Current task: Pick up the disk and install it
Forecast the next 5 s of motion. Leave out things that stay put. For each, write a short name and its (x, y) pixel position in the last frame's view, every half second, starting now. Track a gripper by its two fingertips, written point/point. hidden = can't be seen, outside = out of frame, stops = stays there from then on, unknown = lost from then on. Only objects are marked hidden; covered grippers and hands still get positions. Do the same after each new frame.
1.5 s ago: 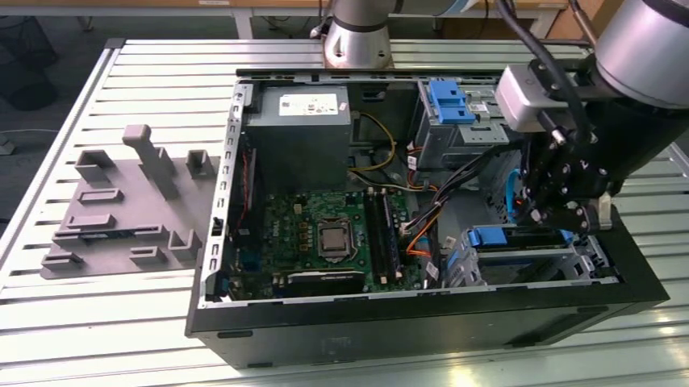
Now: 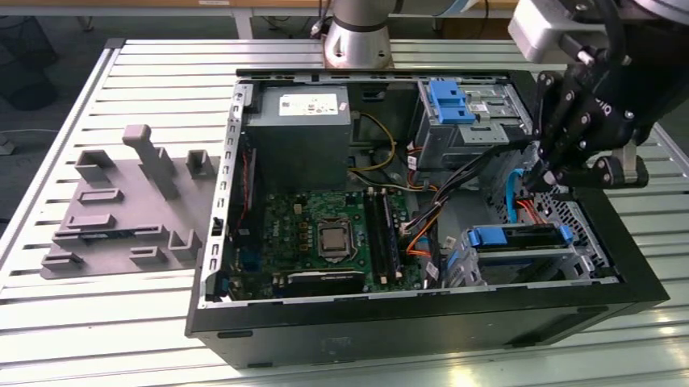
black robot gripper: (531, 189)/(526, 182) (529, 180)/(525, 172) (527, 176)/(522, 168) (525, 173)/(521, 166) (524, 174)/(520, 167) (523, 175)/(519, 168) (522, 179)/(518, 171) (521, 182)/(517, 175) (519, 186)/(516, 178) (518, 190)/(515, 182) (517, 194)/(514, 186)

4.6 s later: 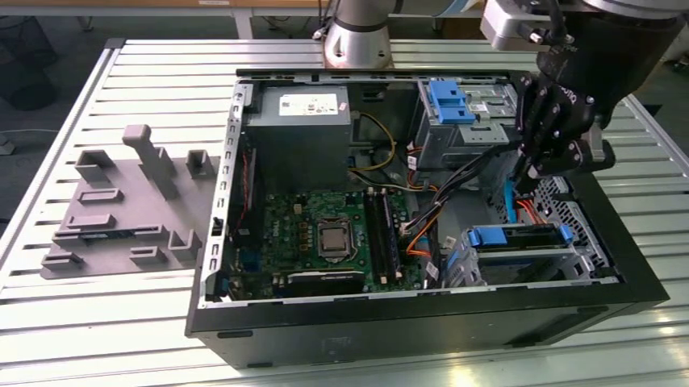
black robot gripper: (518, 190)/(515, 183) (517, 195)/(514, 187) (518, 202)/(515, 195) (519, 209)/(516, 201) (520, 212)/(517, 204) (519, 216)/(516, 209) (519, 220)/(515, 213) (518, 224)/(515, 216) stops

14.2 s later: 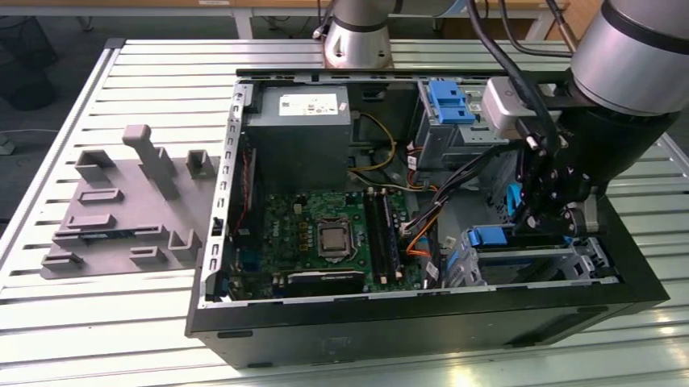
black robot gripper: (518, 233)/(515, 226) (517, 234)/(514, 226) (517, 234)/(514, 227) (517, 235)/(514, 227) (517, 236)/(514, 227) (517, 237)/(513, 226) (518, 237)/(513, 220) (519, 237)/(513, 217) (520, 235)/(514, 214) (522, 233)/(515, 212) (525, 230)/(518, 209)

